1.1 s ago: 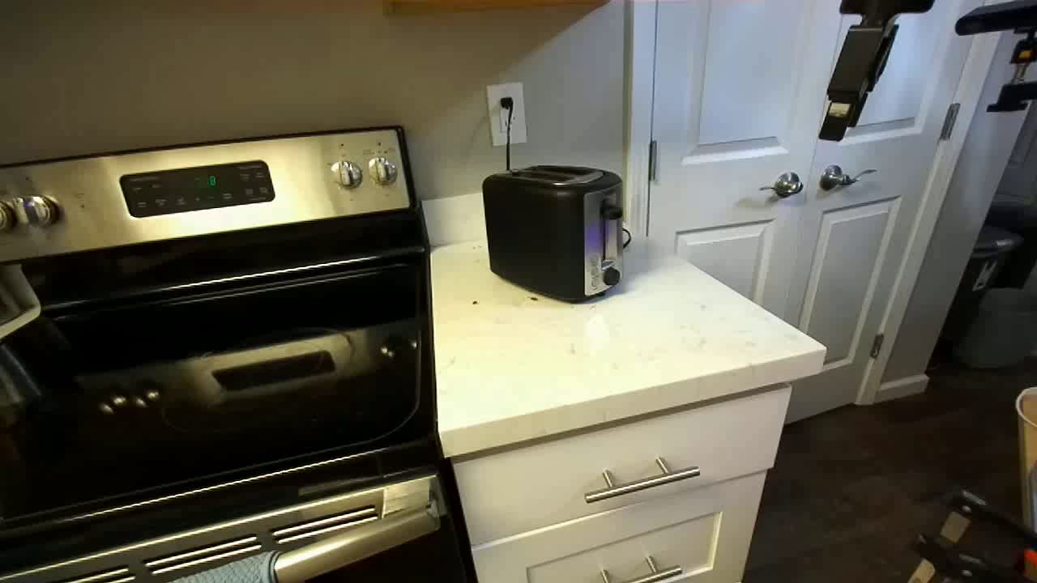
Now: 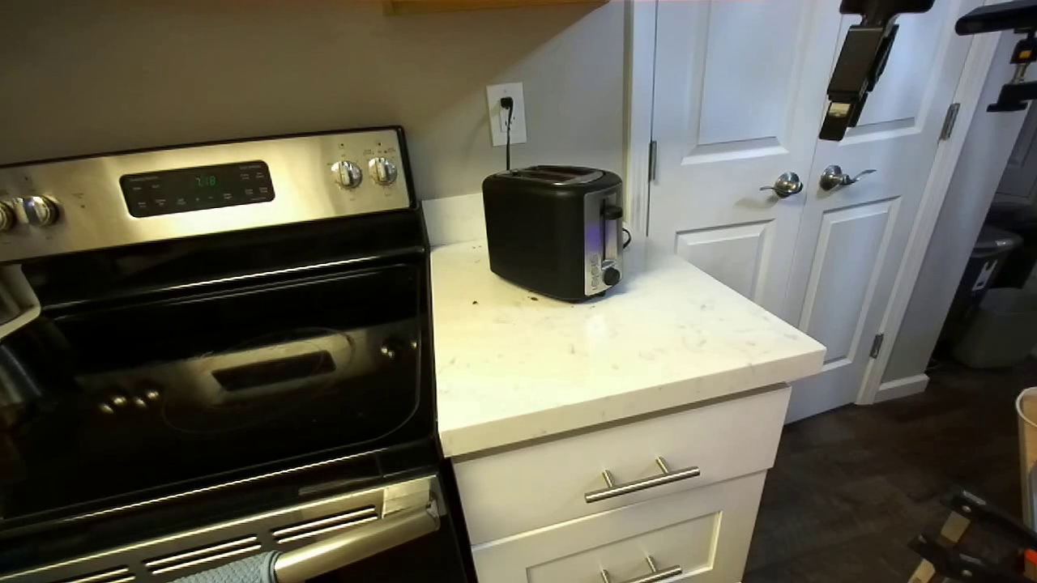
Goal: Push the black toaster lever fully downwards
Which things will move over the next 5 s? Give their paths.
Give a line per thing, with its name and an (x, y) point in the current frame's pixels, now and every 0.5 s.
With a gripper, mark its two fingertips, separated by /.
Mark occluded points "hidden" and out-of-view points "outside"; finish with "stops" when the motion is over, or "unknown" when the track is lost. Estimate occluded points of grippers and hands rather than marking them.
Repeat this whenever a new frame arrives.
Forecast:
gripper: (846, 126)/(830, 139) (837, 120)/(819, 133) (771, 128)/(744, 142) (684, 161)/(656, 173) (639, 180)/(626, 185) (620, 187)/(620, 188) (618, 190)/(618, 190) (623, 201)/(622, 201) (627, 198)/(627, 198) (627, 203)/(626, 203) (626, 215)/(625, 215)

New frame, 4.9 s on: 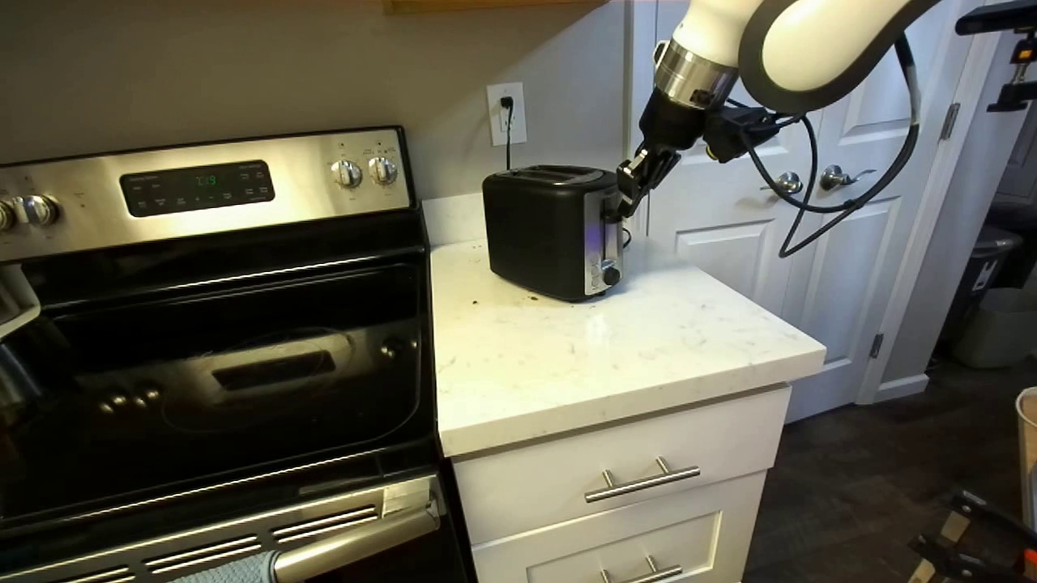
black toaster lever: (612, 212) (612, 212) (612, 212) (612, 213) (612, 213) (612, 218) (611, 229) (611, 246) (611, 255) stops
gripper: (625, 214)/(625, 214) (630, 219)/(629, 219) (627, 215)/(627, 215) (624, 204)/(623, 204) (619, 205)/(618, 205) (620, 211)/(619, 211) (619, 222)/(619, 222) (618, 240)/(618, 240) (618, 249)/(618, 249) stops

